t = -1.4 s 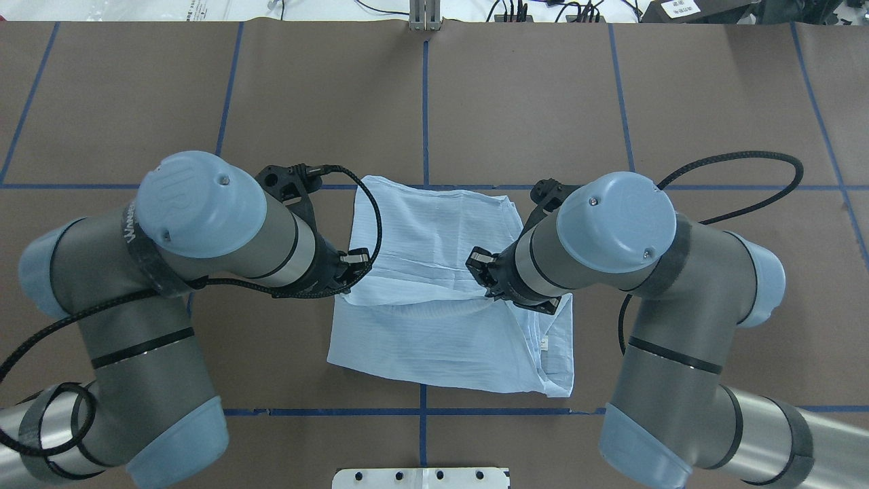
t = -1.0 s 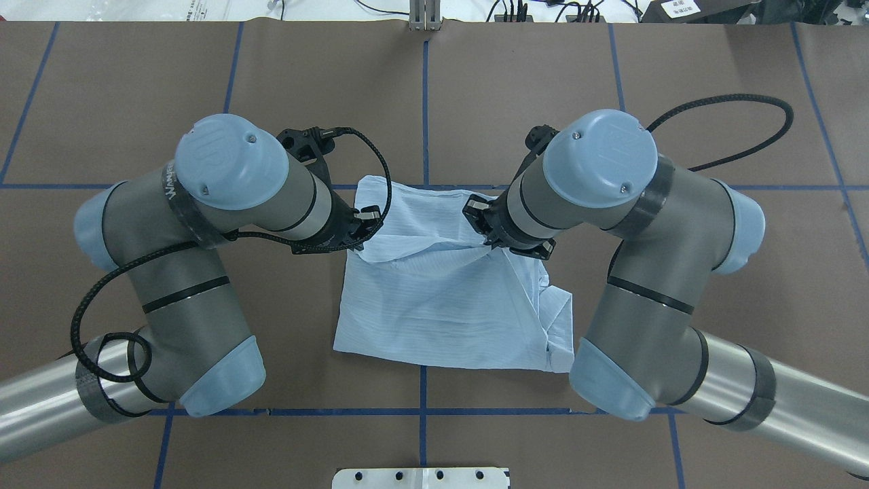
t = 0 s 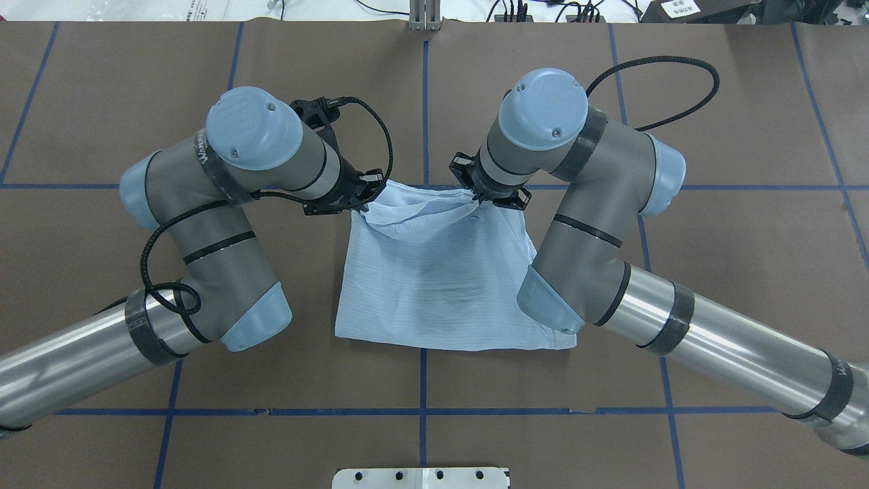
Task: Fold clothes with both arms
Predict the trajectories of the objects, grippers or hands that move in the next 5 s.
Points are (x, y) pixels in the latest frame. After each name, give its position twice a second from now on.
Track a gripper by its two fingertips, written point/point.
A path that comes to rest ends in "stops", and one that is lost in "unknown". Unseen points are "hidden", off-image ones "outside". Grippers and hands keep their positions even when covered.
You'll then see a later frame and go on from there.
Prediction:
robot's left gripper: (363, 205)/(363, 205) (365, 189)/(365, 189) (364, 187)/(365, 187) (340, 183)/(374, 170) (294, 156)/(341, 140) (174, 102)/(225, 98) outside/(54, 71) outside outside outside outside
robot's right gripper: (479, 198)/(479, 199) (477, 190)/(478, 191) (476, 188)/(477, 188) (466, 175)/(496, 191) (510, 147)/(556, 164) (617, 110)/(669, 112) (752, 97)/(804, 88) (866, 128)/outside outside outside outside

